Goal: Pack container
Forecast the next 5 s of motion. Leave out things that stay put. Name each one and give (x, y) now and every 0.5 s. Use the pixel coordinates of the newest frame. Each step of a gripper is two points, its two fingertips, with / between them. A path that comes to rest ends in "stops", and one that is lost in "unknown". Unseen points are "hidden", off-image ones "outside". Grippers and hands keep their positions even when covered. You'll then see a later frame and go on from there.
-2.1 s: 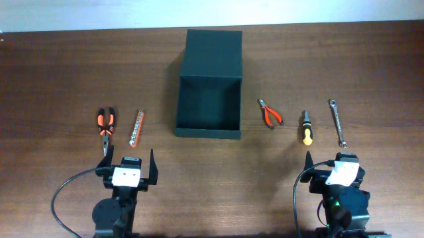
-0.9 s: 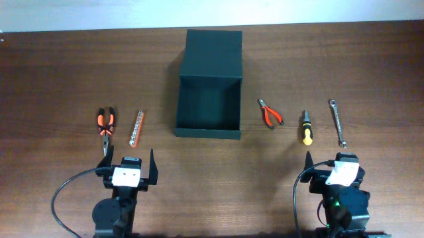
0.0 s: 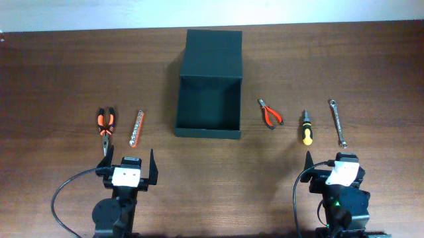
robot's left gripper: (114, 147)/(151, 151) (117, 148)/(153, 150) (101, 136)/(141, 136) (99, 101)/(137, 100) (108, 106)/(143, 104) (107, 106)/(143, 104) (107, 106)/(143, 105) (107, 106)/(143, 105) (107, 106)/(143, 105) (108, 110)/(143, 108) (108, 113)/(144, 111)
robot's right gripper: (310, 154)/(344, 156) (302, 154)/(336, 153) (300, 133)/(335, 128) (296, 91)/(333, 88) (309, 93)/(343, 94) (322, 111)/(349, 113) (324, 117)/(346, 118) (325, 119)/(346, 119) (324, 121)/(344, 121) (323, 125)/(342, 125) (324, 117)/(342, 117)

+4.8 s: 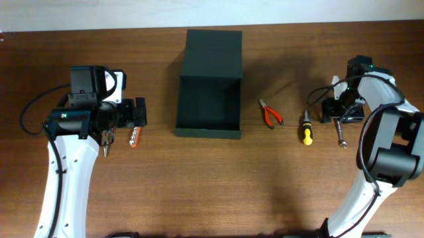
silver wrench: (338, 124) (338, 124) (337, 124) (336, 124) (333, 119) (330, 114) (274, 86) (226, 68) (213, 86) (209, 90) (209, 98)
robot's right gripper: (323, 121)/(342, 122) (326, 115)/(340, 115) (330, 120)/(337, 120) (333, 116)/(336, 116) (336, 118)/(337, 118) (329, 105)/(329, 105) (302, 55)/(302, 55) (211, 64)/(211, 64) (203, 89)/(203, 89) (199, 91)/(199, 90) (202, 101)/(205, 91)

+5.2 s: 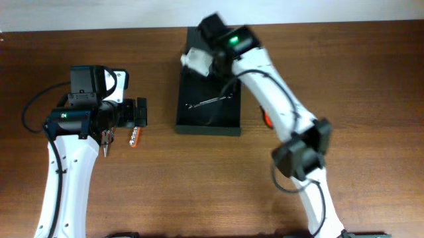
yellow and black screwdriver: hidden (307, 129) (307, 129) (308, 129) (311, 129) (313, 130) (314, 130) (315, 130) (315, 130) hidden hidden
robot's right gripper: (207, 92)/(212, 81) (287, 64)/(299, 59) (295, 111)/(308, 112) (295, 125)/(308, 127) (303, 128)/(316, 129) (306, 131)/(319, 132) (307, 130)/(317, 131) (311, 127)/(315, 127) (311, 130)/(315, 131) (298, 91)/(302, 91) (205, 79)/(206, 75)

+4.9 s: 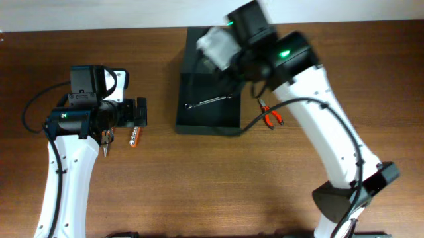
yellow and black screwdriver: hidden (212, 89) (213, 98) (212, 107) (208, 113) stops
robot's right gripper: (216, 76)/(218, 72) (204, 92)/(205, 88) (206, 103)/(206, 99) (207, 114)/(206, 110) (207, 119)/(205, 106) (208, 99)/(210, 90) (269, 43)/(286, 35) (276, 91)/(291, 89) (263, 112)/(274, 107) (263, 113)/(273, 107) (265, 113)/(271, 110)

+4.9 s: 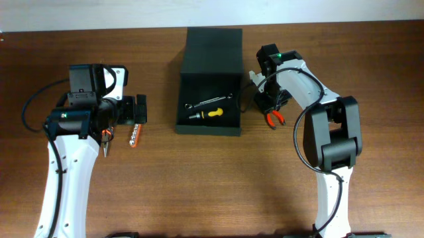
small red cutting pliers: (272, 114) (272, 114) (272, 114) (277, 100) (264, 71) (209, 97) (209, 108) (208, 110) (208, 114) (209, 118) (209, 122)
robot's right gripper: (265, 113)/(271, 110) (267, 110)/(269, 109) (268, 109)/(270, 108) (272, 96)/(274, 95) (254, 62)/(255, 61) (194, 93)/(194, 91) (200, 109)/(200, 107) (200, 108)/(200, 107) (203, 116)/(203, 115) (208, 124)/(209, 114) (199, 82)/(208, 68)

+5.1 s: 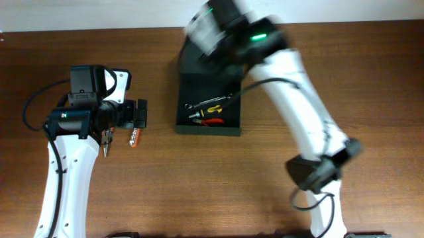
orange and black needle-nose pliers: (106, 130) (106, 130) (106, 130) (106, 130) (106, 130) (106, 130) (106, 130) (106, 130) (105, 127) (97, 115) (90, 94)
robot's left gripper: (110, 109)/(145, 112) (125, 131)/(155, 131) (114, 138)/(144, 136) (90, 137)/(120, 131) (83, 131)/(114, 127) (90, 132)/(118, 130) (96, 132)/(119, 129) (100, 134)/(118, 131) (103, 134)/(114, 132) (94, 119)/(105, 117) (94, 80)/(106, 82)
robot's right gripper: (210, 60)/(224, 45) (305, 40)/(336, 42) (309, 46)/(341, 53) (301, 70)/(330, 77) (300, 74)/(329, 82) stops

